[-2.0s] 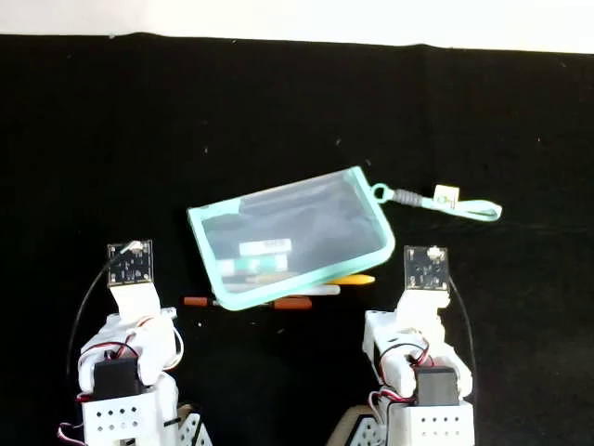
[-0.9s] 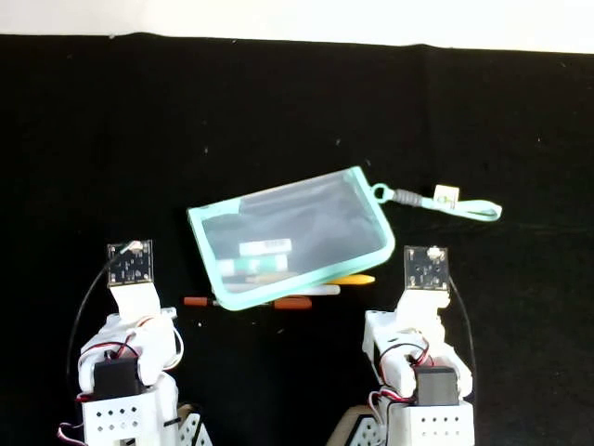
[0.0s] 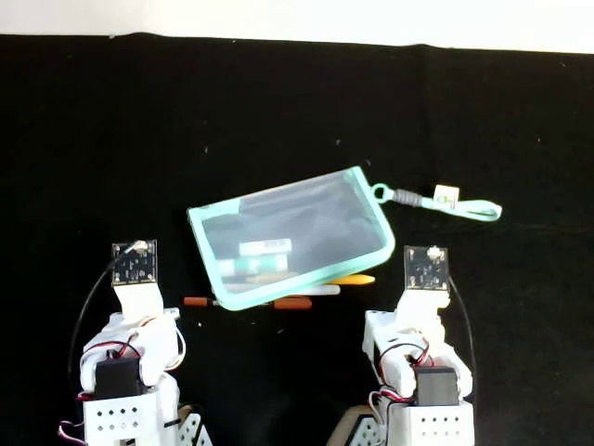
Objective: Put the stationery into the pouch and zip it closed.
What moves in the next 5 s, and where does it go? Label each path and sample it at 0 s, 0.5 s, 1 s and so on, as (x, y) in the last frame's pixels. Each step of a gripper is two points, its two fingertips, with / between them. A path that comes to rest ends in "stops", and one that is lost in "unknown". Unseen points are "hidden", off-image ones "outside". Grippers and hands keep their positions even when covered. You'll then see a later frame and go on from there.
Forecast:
left gripper: (166, 325)/(159, 325) (165, 280)/(157, 281) (156, 240)/(147, 242) (152, 216)/(141, 218) (154, 201)/(143, 201) (168, 204)/(152, 200) (198, 232)/(167, 222) (205, 246)/(173, 235) (207, 256)/(178, 242) (208, 262)/(180, 248) (209, 263)/(180, 249)
right gripper: (388, 321)/(396, 321) (383, 282)/(392, 283) (382, 253)/(391, 254) (390, 237)/(400, 238) (402, 227)/(413, 227) (416, 217)/(429, 217) (452, 207)/(468, 210) (470, 211)/(489, 212) (470, 218)/(488, 210) (471, 222)/(488, 209) (473, 225)/(489, 210)

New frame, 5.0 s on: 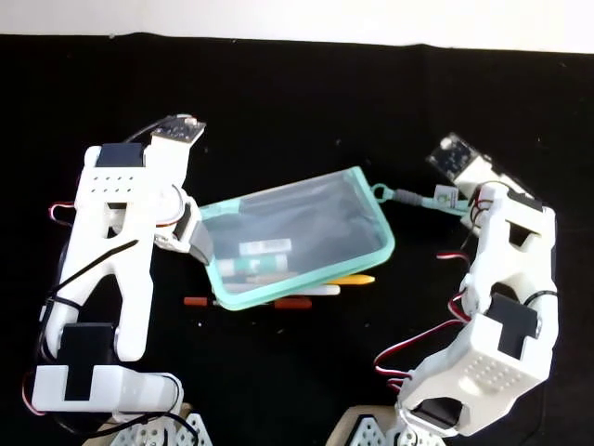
translucent pouch with mint green trim: (291, 238) (291, 238) (291, 238) (292, 237) (302, 234) (332, 225) (310, 212) (281, 194) (285, 195) (290, 197) (290, 205)
left gripper: (209, 263)/(180, 249) (209, 263)/(180, 249) (209, 263)/(180, 249) (209, 263)/(185, 251) (215, 261)/(193, 251) (236, 246)/(211, 237) (235, 220)/(203, 212) (231, 200)/(190, 194) (216, 196)/(175, 191) (202, 192)/(160, 188) (184, 180)/(142, 177)
right gripper: (473, 225)/(489, 210) (476, 221)/(485, 212) (476, 209)/(484, 203) (483, 204)/(492, 199) (489, 190)/(499, 188) (488, 143)/(501, 144) (463, 94)/(479, 94) (399, 31)/(416, 23) (373, 19)/(390, 14) (346, 7)/(363, 5) (322, 0)/(339, 0)

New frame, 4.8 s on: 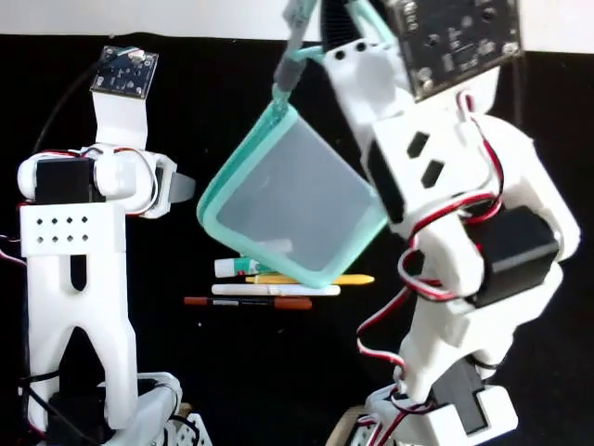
translucent pouch with mint green trim: (292, 198) (286, 216) (285, 211) (283, 207) (282, 203) (278, 201) (275, 203) (274, 203) (270, 206) (263, 215) (266, 217)
left gripper: (193, 190)/(151, 186) (171, 165)/(127, 163) (210, 193)/(165, 182) (249, 221)/(203, 202) (288, 248)/(240, 221) (240, 193)/(185, 174) (206, 138)/(152, 121) (202, 127)/(153, 111) (207, 130)/(161, 113) (208, 138)/(166, 118) (204, 147)/(162, 125)
right gripper: (330, 0)/(347, 0) (309, 0)/(326, 0) (302, 0)/(318, 0) (294, 0)/(310, 0) (287, 0)/(302, 0) (290, 0)/(304, 0) (291, 0)/(306, 0) (291, 0)/(306, 0) (292, 0)/(307, 0) (293, 1)/(308, 0) (303, 1)/(318, 0)

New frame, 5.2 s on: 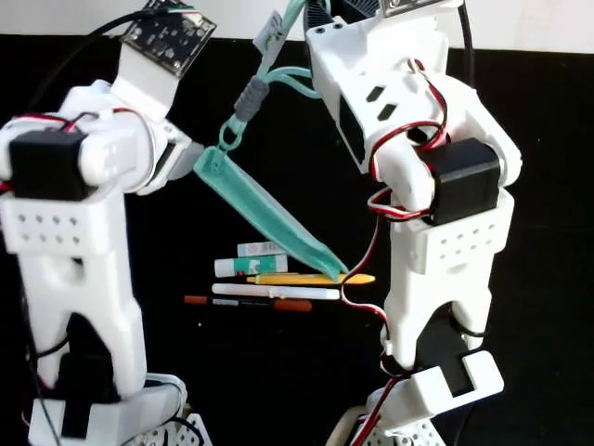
translucent pouch with mint green trim: (270, 216) (270, 207) (271, 207) (269, 211) (270, 208) (266, 187) (261, 162) (262, 159) (265, 160) (292, 167) (298, 162)
left gripper: (203, 151)/(161, 127) (200, 141)/(155, 117) (210, 141)/(170, 116) (210, 152)/(175, 124) (209, 151)/(194, 136) (190, 145)/(179, 138) (167, 138)/(156, 138) (167, 137)/(156, 138) (171, 137)/(160, 138) (214, 135)/(204, 135) (233, 127)/(222, 126)
right gripper: (311, 0)/(326, 0) (311, 0)/(326, 0) (311, 0)/(326, 0) (309, 0)/(324, 0) (333, 0)/(348, 0) (356, 1)/(372, 0) (380, 3)/(396, 0) (418, 3)/(435, 0) (451, 8)/(473, 4) (513, 21)/(568, 27) (542, 68)/(577, 81)

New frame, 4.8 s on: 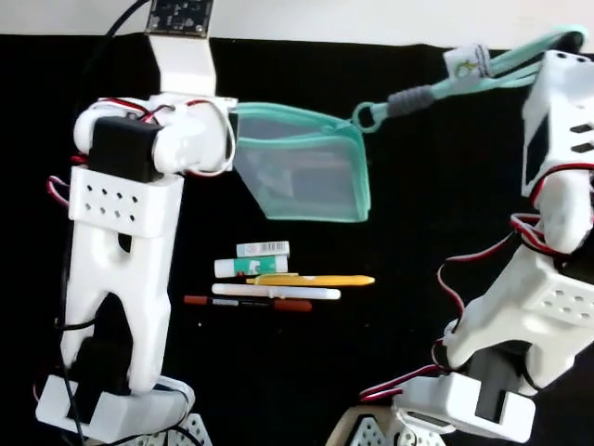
translucent pouch with mint green trim: (300, 163) (295, 162) (259, 157) (223, 153) (201, 153) (201, 158) stops
left gripper: (229, 131)/(219, 130) (238, 122)/(227, 121) (199, 121)/(189, 122) (161, 121)/(151, 124) (138, 124)/(128, 128) (138, 132)/(129, 136) stops
right gripper: (572, 33)/(592, 51) (498, 119)/(552, 125) (464, 131)/(512, 136) (429, 144)/(472, 148) (386, 160)/(425, 159) (332, 182)/(368, 172) (294, 214)/(325, 197) (283, 262)/(303, 237) (271, 309)/(281, 278) (263, 302)/(268, 269) (254, 294)/(255, 263)

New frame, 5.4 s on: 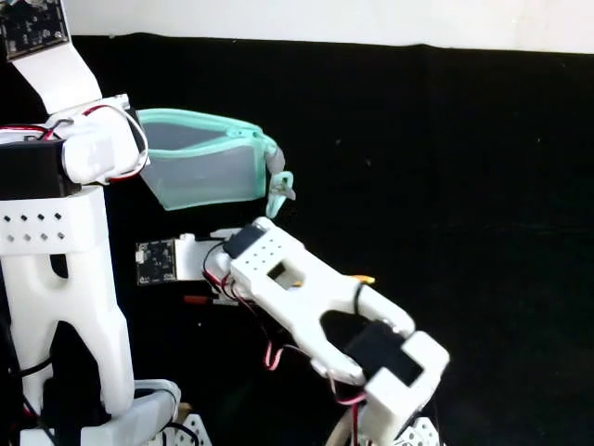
translucent pouch with mint green trim: (201, 158) (201, 158) (201, 158) (201, 158) (201, 158) (201, 158) (201, 158) (201, 158) (201, 154) (201, 146) (200, 141)
green and white glue stick: hidden hidden hidden hidden hidden hidden hidden (200, 96) (189, 61) (179, 34) (181, 46)
left gripper: (137, 135)/(128, 138) (137, 135)/(128, 138) (137, 135)/(128, 138) (137, 135)/(128, 138) (137, 135)/(128, 138) (137, 135)/(128, 138) (137, 135)/(128, 138) (137, 135)/(128, 138) (137, 126)/(128, 130) (137, 111)/(128, 115) (137, 101)/(128, 106)
right gripper: (247, 287)/(245, 257) (244, 281)/(243, 255) (244, 274)/(243, 256) (240, 266)/(242, 248) (237, 259)/(244, 241) (242, 259)/(253, 242) (226, 225)/(244, 208) (187, 125)/(216, 106) (161, 46)/(194, 33) (152, 18)/(186, 7) (157, 32)/(189, 19)

